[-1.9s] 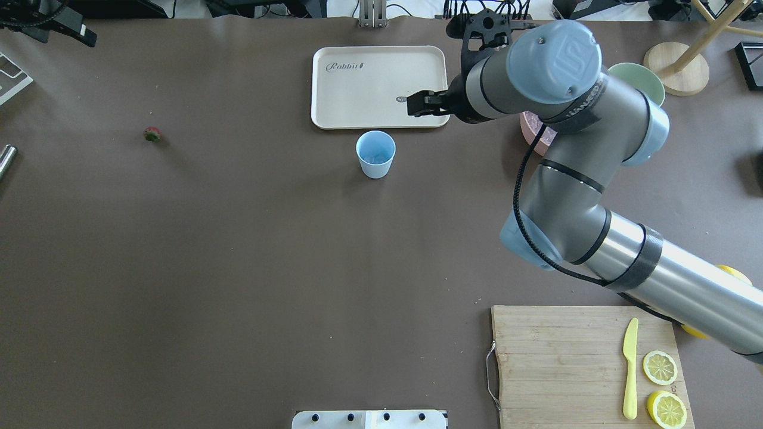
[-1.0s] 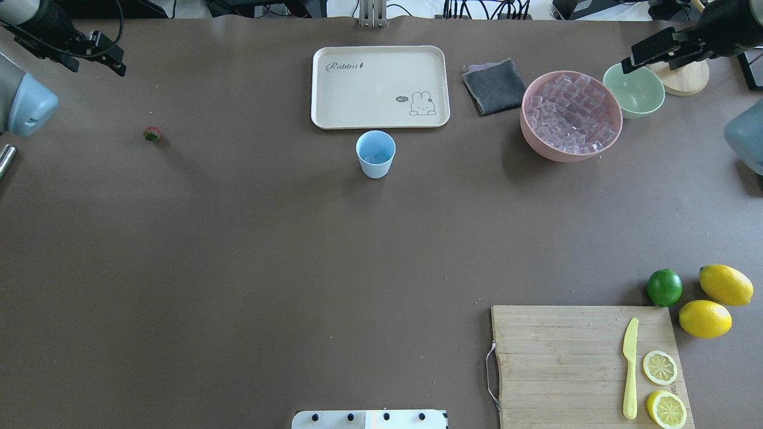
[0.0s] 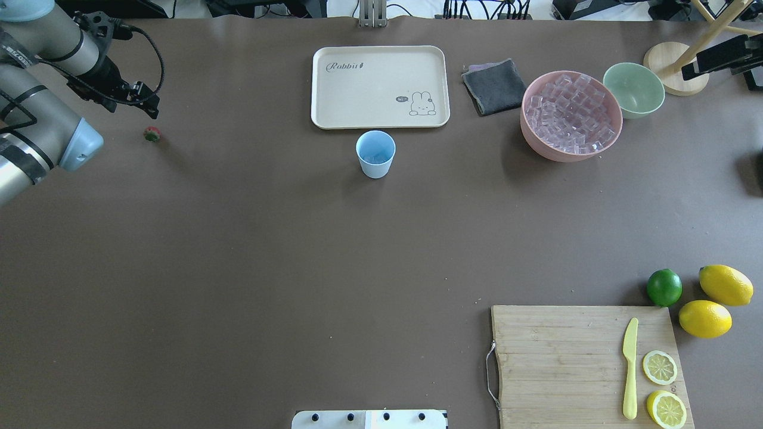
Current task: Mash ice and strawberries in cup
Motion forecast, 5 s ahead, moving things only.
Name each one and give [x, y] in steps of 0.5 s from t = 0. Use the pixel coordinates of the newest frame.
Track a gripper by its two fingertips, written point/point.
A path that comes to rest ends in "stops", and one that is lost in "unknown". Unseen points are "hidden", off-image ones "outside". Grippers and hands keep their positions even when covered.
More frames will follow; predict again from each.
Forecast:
red strawberry: [153, 135] [153, 135] [153, 135] [152, 134] [152, 133] [161, 114] [183, 90] [275, 95] [329, 111] [363, 124] [379, 134]
robot's left gripper: [117, 110]/[155, 117] [135, 122]/[172, 129] [137, 126]/[172, 132] [139, 130]/[167, 135] [145, 134]/[160, 136] [157, 110]/[171, 112] [200, 76]/[214, 79] [274, 90]/[288, 91] [325, 114]/[339, 116] [360, 123]/[374, 126] [370, 128]/[385, 130]
robot's right gripper: [685, 73]/[729, 68] [695, 79]/[740, 74] [699, 81]/[745, 76] [703, 82]/[749, 77] [705, 82]/[751, 77] [711, 89]/[758, 83] [713, 91]/[760, 86] [711, 88]/[758, 82] [713, 86]/[762, 80] [713, 87]/[762, 80] [708, 91]/[756, 85]

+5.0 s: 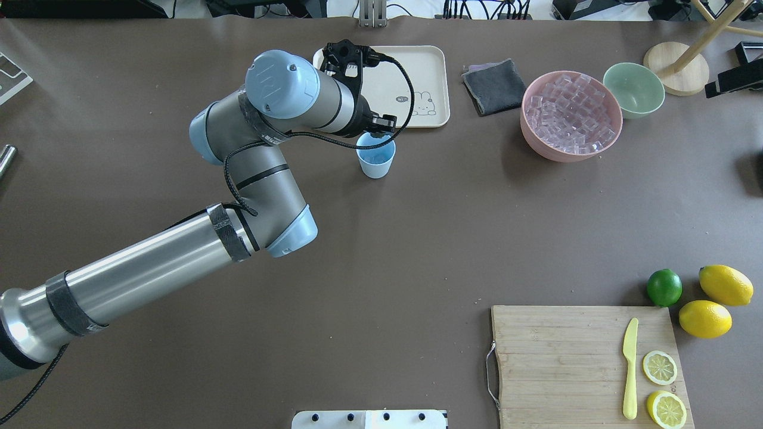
red strawberry: [379, 132] [379, 148] stops
robot's left gripper: [370, 127]/[385, 130] [357, 118]/[395, 125] [272, 85]/[313, 85] [160, 80]/[200, 80] [66, 92]/[107, 97] [15, 108]/[56, 116] outside/[28, 129] outside/[19, 142] outside/[12, 158] outside/[22, 168] outside/[22, 171]
robot's right gripper: [709, 91]/[757, 85] [704, 92]/[752, 86] [702, 97]/[749, 91] [701, 103]/[748, 99] [705, 106]/[752, 102] [713, 112]/[761, 108] [718, 110]/outside [722, 107]/outside [730, 105]/outside [741, 112]/outside [744, 115]/outside

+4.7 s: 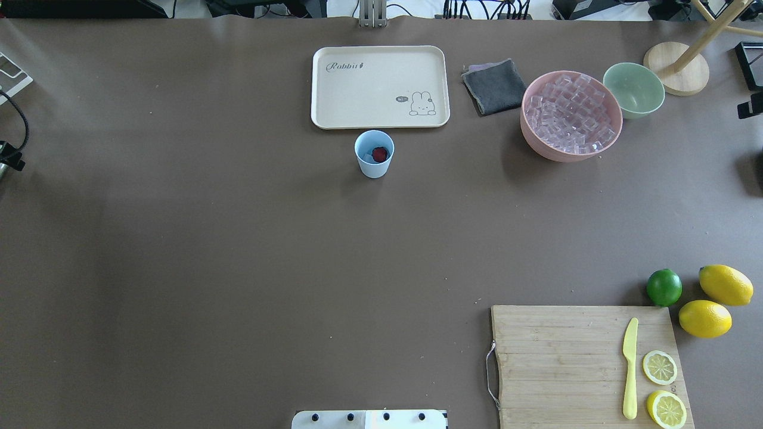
steel muddler with black tip: [2, 164] [2, 164] [6, 154] [9, 142] [41, 73] [80, 30] [132, 15] [248, 24] [292, 49] [337, 69] [369, 80]
robot's left gripper: outside/[22, 169] outside/[22, 171] [4, 162]/[15, 165] [13, 121]/[25, 124] [46, 41]/[58, 44] outside outside outside [287, 18]/[299, 21] [330, 39]/[343, 44] [364, 49]/[377, 53]
robot's right gripper: [743, 114]/outside [744, 115]/outside [744, 114]/outside [742, 114]/outside [735, 114]/outside [716, 97]/outside [700, 74]/[752, 64] [704, 72]/[757, 63] [710, 73]/outside [714, 80]/outside [723, 91]/outside

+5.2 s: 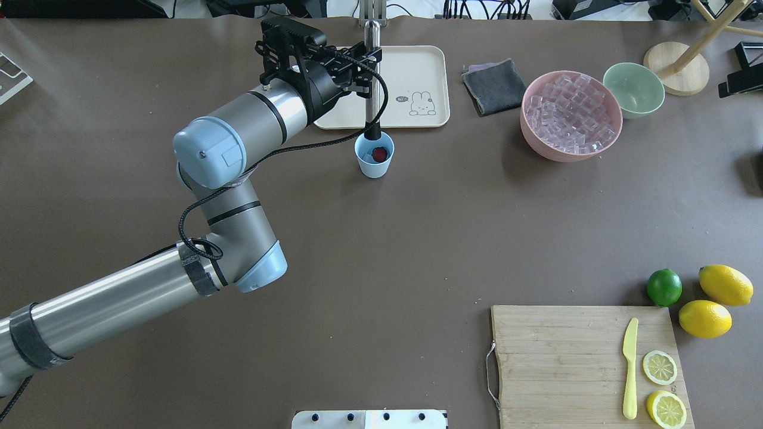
steel muddler with black tip: [373, 81] [377, 90] [377, 95] [377, 100] [376, 104] [384, 93] [382, 92] [378, 95] [378, 101] [380, 99] [382, 96]
robot's left gripper: [370, 53]/[382, 58] [373, 59]/[385, 64] [371, 61]/[383, 66] [370, 70]/[382, 75] [371, 77]/[383, 82] [381, 63]/[393, 68] [375, 51]/[387, 57] [374, 63]/[386, 69] [375, 71]/[386, 76] [375, 76]/[386, 81] [376, 79]/[388, 84]

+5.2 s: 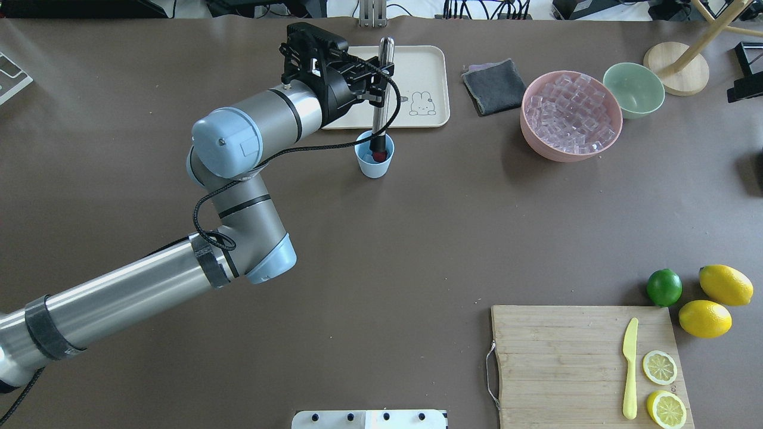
steel muddler with black tip: [383, 95] [313, 49] [223, 66] [130, 90] [37, 114] [6, 138] [1, 154] [2, 175] [5, 181] stops
robot's left gripper: [377, 62]/[388, 67] [312, 2]/[323, 6] outside/[204, 1] [79, 42]/[89, 41] [24, 89]/[36, 91] [3, 123]/[15, 125] outside/[3, 152] outside/[11, 164] outside/[18, 146] outside outside/[6, 25]
robot's right gripper: [732, 96]/outside [729, 90]/outside [721, 87]/outside [690, 90]/[743, 78] [674, 91]/[726, 78] [668, 93]/[720, 79] [666, 96]/[718, 81] [664, 100]/[715, 86] [663, 102]/[714, 87] [664, 102]/[715, 89] [716, 84]/outside

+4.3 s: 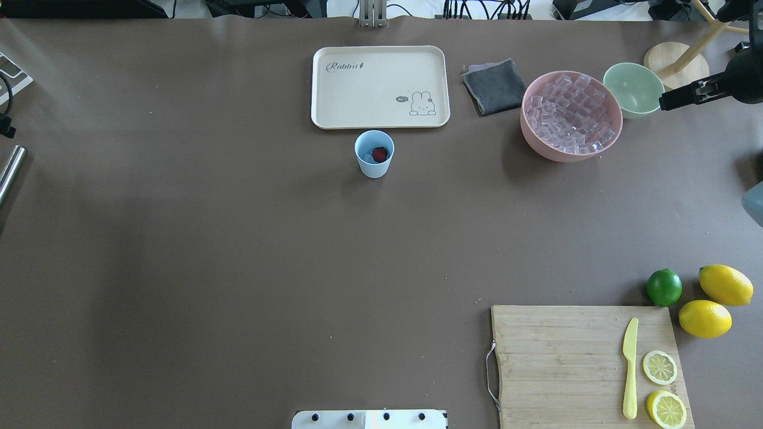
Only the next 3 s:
robot's left gripper: outside/[3, 117] outside outside/[18, 14] outside/[38, 16] outside/[22, 46] outside/[16, 48] outside/[16, 39]
robot's right gripper: [663, 105]/[714, 91] [683, 91]/[736, 77] [746, 84]/outside outside outside outside outside

